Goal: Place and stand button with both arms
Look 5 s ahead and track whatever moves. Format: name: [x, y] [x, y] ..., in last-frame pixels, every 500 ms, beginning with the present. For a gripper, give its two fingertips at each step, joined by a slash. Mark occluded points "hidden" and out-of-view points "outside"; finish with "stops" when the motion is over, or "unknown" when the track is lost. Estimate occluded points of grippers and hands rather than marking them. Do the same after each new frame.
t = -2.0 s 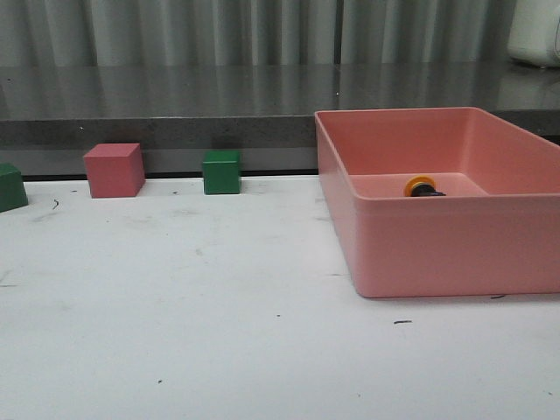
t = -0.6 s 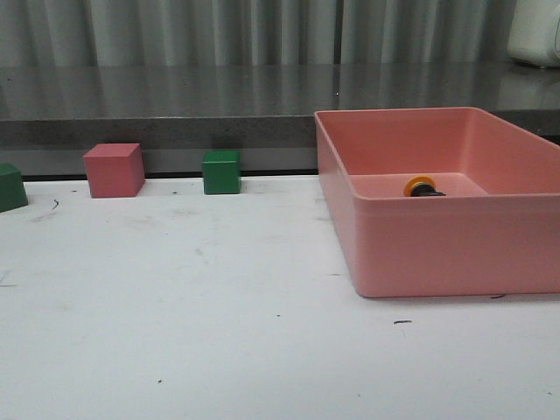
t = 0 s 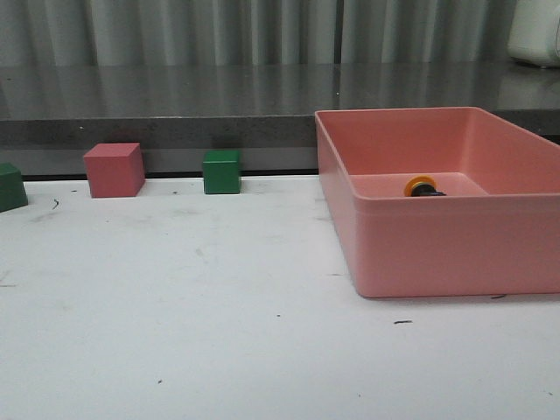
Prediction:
yellow-capped push button: [427, 194] [427, 194] [427, 194] [427, 194] [427, 194] [427, 194] [427, 194] [427, 194] [428, 193] [428, 192] [435, 112]
robot's right gripper: outside outside outside outside outside [452, 109]/[512, 108] [421, 160]/[473, 157] [408, 204]/[458, 202] [419, 220]/[455, 220] [417, 202]/[443, 203] [417, 120]/[446, 120]

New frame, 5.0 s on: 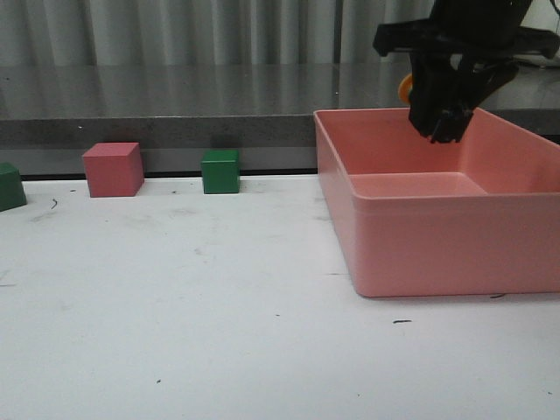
yellow-capped push button: [435, 109] [299, 118] [190, 135] [184, 182] [179, 229] [175, 266] stops
robot's right gripper: [416, 117]/[445, 117] [295, 53]/[326, 55] [142, 175]/[180, 178] [143, 235]/[177, 236] [156, 271]/[189, 274] [149, 275]/[198, 279] [154, 158]/[206, 155] [224, 14]/[282, 11] outside outside outside

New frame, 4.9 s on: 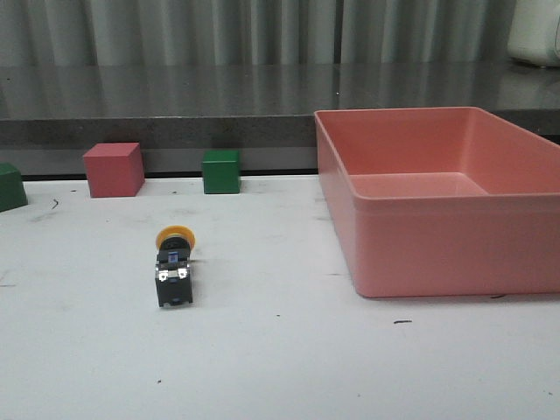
yellow-capped push button: [175, 266] [175, 266] [175, 266] [175, 266] [175, 266] [175, 266] [175, 266] [170, 266] [127, 239] [73, 203] [20, 168]
robot's left gripper: outside outside outside [99, 138]/[155, 138] [143, 211]/[200, 211] [149, 243]/[206, 242] [147, 262]/[205, 261] [160, 273]/[195, 272] [162, 269]/[187, 269] [155, 204]/[179, 204] [32, 159]/[59, 157]

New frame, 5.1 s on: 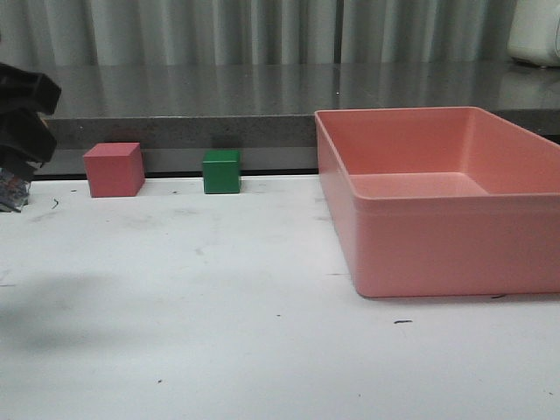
yellow-capped push button: [8, 172] hidden [4, 157] [19, 183] [34, 208] [41, 228] [34, 234] [27, 239] stops
robot's left gripper: [15, 161]/[42, 160] outside [2, 161]/[29, 161] [34, 215]/[59, 215] [49, 218]/[73, 218] [48, 221]/[73, 222] [38, 222]/[81, 222] [18, 222]/[67, 221] outside outside outside

